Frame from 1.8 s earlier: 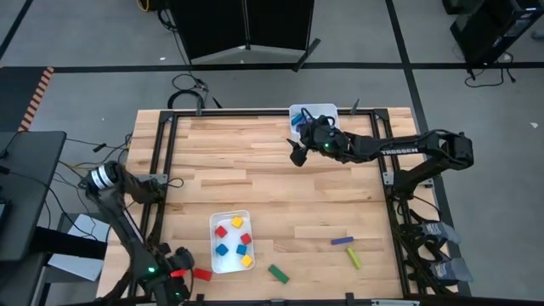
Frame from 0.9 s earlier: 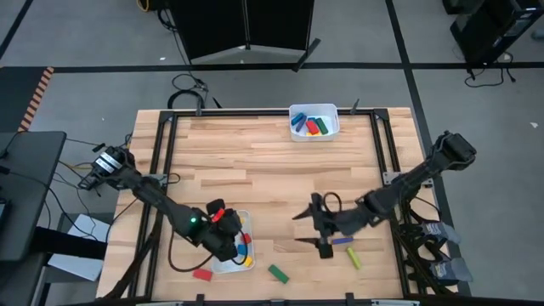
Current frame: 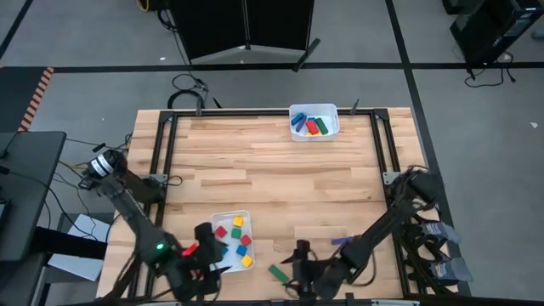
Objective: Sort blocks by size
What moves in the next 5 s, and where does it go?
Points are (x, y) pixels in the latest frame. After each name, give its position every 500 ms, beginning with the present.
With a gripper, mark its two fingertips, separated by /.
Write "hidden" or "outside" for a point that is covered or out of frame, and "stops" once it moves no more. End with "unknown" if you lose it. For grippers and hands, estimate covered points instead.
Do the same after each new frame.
long dark green block: (278, 274) (278, 274) (277, 270) (283, 219) hidden hidden hidden (323, 117) stops
robot's left gripper: (229, 245)/(232, 266) (200, 267)/(199, 285) (191, 274)/(191, 292) (190, 276)/(190, 294) (193, 274)/(193, 291) (196, 261)/(197, 277) (202, 265)/(201, 282) (202, 265)/(201, 281) (202, 270)/(202, 278) (193, 268)/(192, 277) (242, 197)/(244, 205)
robot's right gripper: (283, 284)/(282, 263) (281, 285)/(283, 266) (282, 273)/(284, 265) (285, 240)/(286, 233) (299, 150)/(302, 144) (313, 119)/(318, 114) (301, 123)/(312, 109) (302, 146)/(309, 131) (310, 182)/(314, 164) (317, 196)/(319, 179) (319, 215)/(319, 198)

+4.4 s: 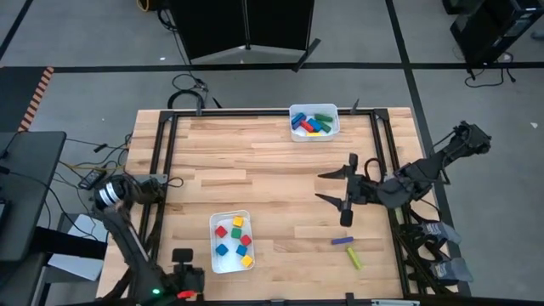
long red block: hidden hidden hidden (305, 117) (300, 127) stops
robot's left gripper: (194, 273)/(193, 281) (227, 213)/(229, 222) (290, 146)/(292, 153) (304, 116)/(307, 121) (302, 112)/(311, 124) (294, 112)/(297, 125) (249, 130)/(249, 147) (243, 170)/(240, 185) (254, 184)/(253, 199) (264, 198)/(263, 213) (278, 199)/(279, 214)
robot's right gripper: (316, 194)/(318, 176) (319, 212)/(320, 194) (319, 214)/(320, 197) (319, 213)/(321, 197) (320, 212)/(323, 197) (331, 246)/(332, 231) (335, 248)/(336, 235) (335, 241)/(336, 238) (315, 189)/(316, 185) (310, 116)/(312, 114) (304, 119)/(315, 107)

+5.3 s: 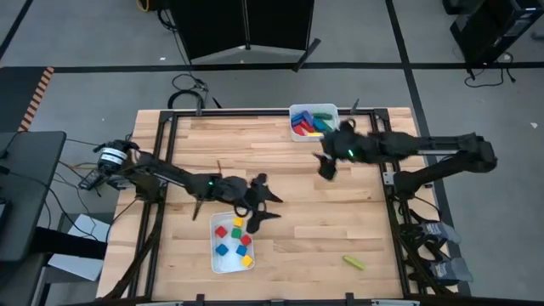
long lime green block: (354, 263) (354, 263) (354, 263) (354, 263) (354, 263) (354, 263) hidden hidden (333, 127) (319, 116) (318, 118)
robot's left gripper: (282, 203)/(281, 217) (320, 231)/(314, 245) (343, 244)/(334, 262) (352, 251)/(343, 268) (352, 255)/(345, 268) (350, 261)/(348, 264) (356, 227)/(355, 231) (353, 166)/(353, 169) (331, 128)/(332, 130) (315, 114)/(317, 117) (313, 116)/(317, 121)
robot's right gripper: (312, 152)/(319, 138) (329, 165)/(335, 153) (329, 165)/(334, 154) (330, 166)/(334, 154) (329, 166)/(333, 154) (329, 164)/(333, 152) (327, 163)/(332, 152) (324, 159)/(328, 148) stops

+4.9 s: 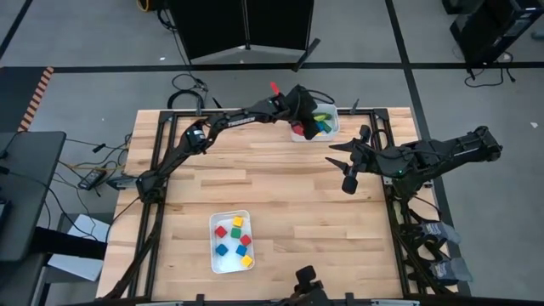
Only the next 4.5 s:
robot's left gripper: (314, 114)/(318, 121) (316, 117)/(316, 117) (249, 157)/(249, 157) (216, 170)/(216, 170) (217, 177)/(217, 177) (217, 180)/(217, 180) (211, 183)/(211, 183) stops
robot's right gripper: (326, 159)/(330, 148) (323, 167)/(324, 161) (317, 194)/(317, 194) (336, 187)/(336, 187) (342, 182)/(342, 182) stops

